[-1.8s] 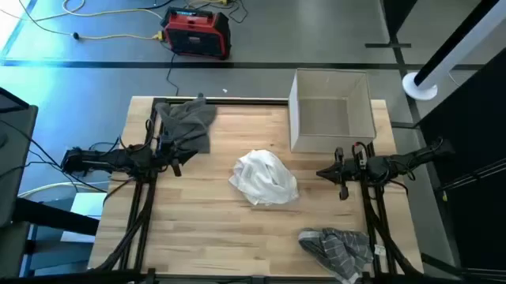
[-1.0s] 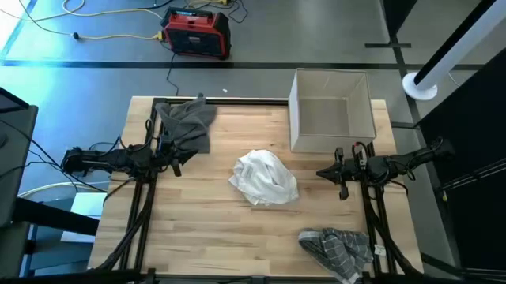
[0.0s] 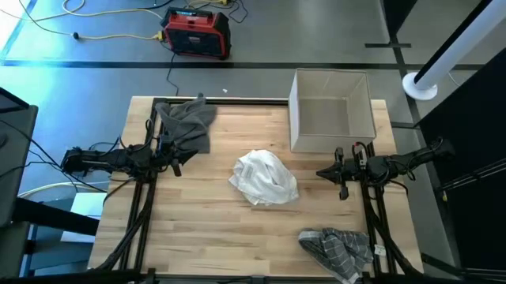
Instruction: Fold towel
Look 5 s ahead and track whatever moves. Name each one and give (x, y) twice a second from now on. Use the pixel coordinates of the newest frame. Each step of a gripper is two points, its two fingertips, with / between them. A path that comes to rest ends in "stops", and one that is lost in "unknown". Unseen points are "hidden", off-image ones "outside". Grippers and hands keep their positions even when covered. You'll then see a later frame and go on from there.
left gripper: (198, 152)/(198, 151) (198, 152)/(198, 151) (198, 152)/(198, 151) (183, 138)/(183, 136) (162, 112)/(162, 110) (148, 94)/(147, 92) (174, 111)/(174, 107) (230, 154)/(229, 146) (242, 178)/(243, 165) (241, 183)/(247, 168) (238, 180)/(246, 166)
right gripper: (316, 174)/(316, 173) (316, 170)/(316, 168) (317, 168)/(317, 166) (328, 154)/(328, 152) (342, 129)/(342, 127) (347, 112)/(347, 110) (345, 116)/(345, 113) (340, 127)/(340, 125) (332, 140)/(332, 138) (333, 152)/(333, 150) (334, 155)/(334, 154)

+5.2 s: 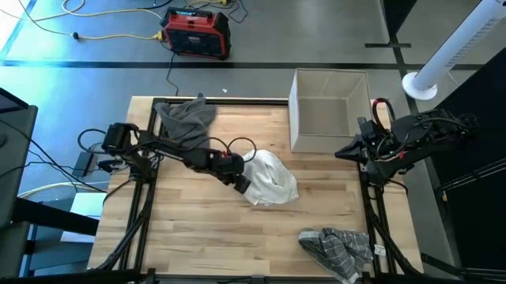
white checked towel: (264, 177) (266, 180) (266, 186) (261, 191) (256, 197) (253, 199) (252, 199) (252, 197) (251, 196) (253, 197) (244, 203)
left gripper: (236, 178)/(244, 166) (239, 174)/(240, 172) (246, 172)/(247, 170) (237, 171)/(239, 168) (228, 170)/(230, 167) (222, 170)/(227, 164) (220, 173)/(232, 161) (220, 171)/(233, 160) (224, 168)/(226, 166) (223, 187)/(225, 184) (202, 207)/(204, 204)
right gripper: (334, 155)/(334, 154) (334, 153)/(334, 151) (334, 153)/(334, 151) (316, 163)/(316, 161) (299, 172)/(299, 170) (288, 180)/(288, 176) (286, 184)/(285, 175) (286, 180)/(285, 171) (289, 179)/(289, 170) (286, 181)/(288, 172) (255, 168)/(255, 159)

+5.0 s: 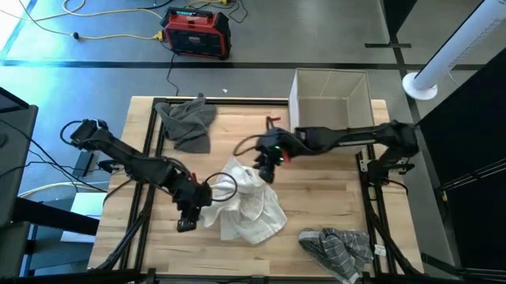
white checked towel: (244, 203) (245, 204) (244, 202) (243, 199) (240, 196) (255, 209) stops
left gripper: (202, 207)/(204, 204) (206, 209)/(208, 206) (204, 208)/(205, 205) (198, 203)/(199, 200) (183, 181)/(183, 178) (215, 196)/(216, 193) (212, 204)/(214, 201) (206, 210)/(211, 202) (201, 216)/(201, 205) (209, 222)/(201, 210) (214, 224)/(205, 212)
right gripper: (255, 168)/(255, 159) (236, 164)/(238, 157) (238, 160)/(239, 157) (247, 152)/(247, 150) (290, 161)/(290, 158) (305, 193)/(304, 190) (302, 197)/(302, 193) (303, 196)/(302, 193) (305, 188)/(304, 185) stops

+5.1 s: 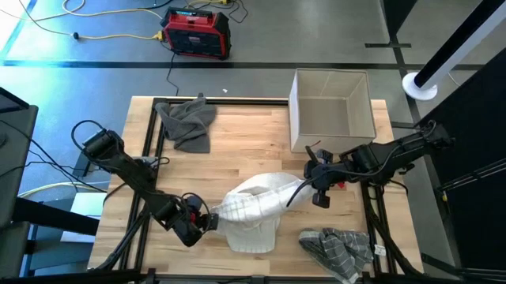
white checked towel: (256, 209) (256, 209) (255, 208) (247, 184) (237, 154) (224, 114) (221, 123) (229, 185) (240, 173) (240, 171) (238, 177)
left gripper: (215, 225)/(206, 212) (212, 218)/(211, 216) (210, 215)/(208, 212) (186, 166)/(185, 164) (158, 117)/(158, 115) (119, 78)/(119, 76) (106, 93)/(106, 90) (89, 134)/(90, 131) (127, 101)/(127, 98) (157, 111)/(156, 109) (182, 138)/(181, 136)
right gripper: (308, 187)/(307, 184) (307, 186)/(306, 183) (303, 178)/(303, 175) (305, 148)/(305, 144) (309, 114)/(309, 111) (319, 79)/(319, 77) (323, 99)/(322, 97) (362, 165)/(361, 162) (355, 104)/(355, 101) (329, 101)/(329, 98) (300, 121)/(300, 118)

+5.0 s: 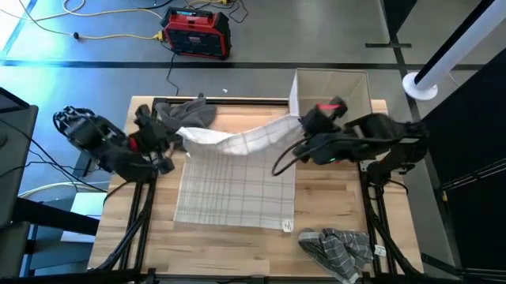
white checked towel: (238, 177) (237, 179) (236, 183) (237, 177) (236, 182) (237, 186) (237, 192) (236, 195) (236, 195) (236, 196) (233, 200)
left gripper: (182, 138)/(181, 136) (186, 143)/(186, 141) (188, 155)/(188, 152) (184, 138)/(184, 134) (186, 155)/(186, 152) (184, 191)/(185, 188) (182, 205)/(183, 200) (183, 212)/(187, 200) (191, 206)/(194, 200) (195, 205)/(197, 202) (193, 210)/(195, 207)
right gripper: (300, 121)/(300, 118) (288, 134)/(288, 131) (284, 152)/(284, 149) (292, 130)/(292, 127) (287, 154)/(287, 151) (288, 199)/(288, 196) (291, 217)/(290, 212) (292, 219)/(290, 206) (288, 200)/(287, 193) (287, 190)/(287, 186) (291, 192)/(291, 189)

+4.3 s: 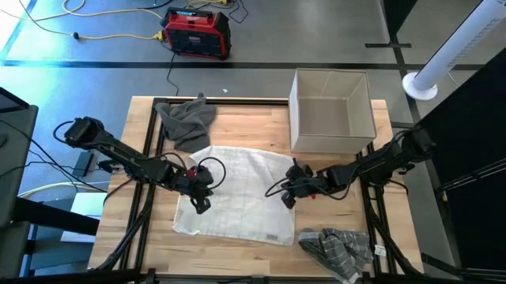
white checked towel: (236, 195) (234, 199) (232, 203) (230, 207) (234, 207) (241, 207) stops
left gripper: (195, 203)/(198, 200) (193, 208)/(196, 205) (192, 214)/(194, 211) (190, 219)/(192, 216) (187, 208)/(189, 205) (188, 204)/(190, 201) (193, 198)/(195, 195) (196, 189)/(196, 184) (195, 179)/(190, 170) (198, 178)/(192, 169) (201, 177)/(194, 169)
right gripper: (285, 189)/(285, 185) (289, 191)/(289, 188) (293, 194)/(293, 191) (296, 196)/(296, 193) (295, 199)/(295, 196) (296, 201)/(296, 197) (295, 207)/(295, 204) (292, 210)/(292, 207) (290, 207)/(289, 204) stops

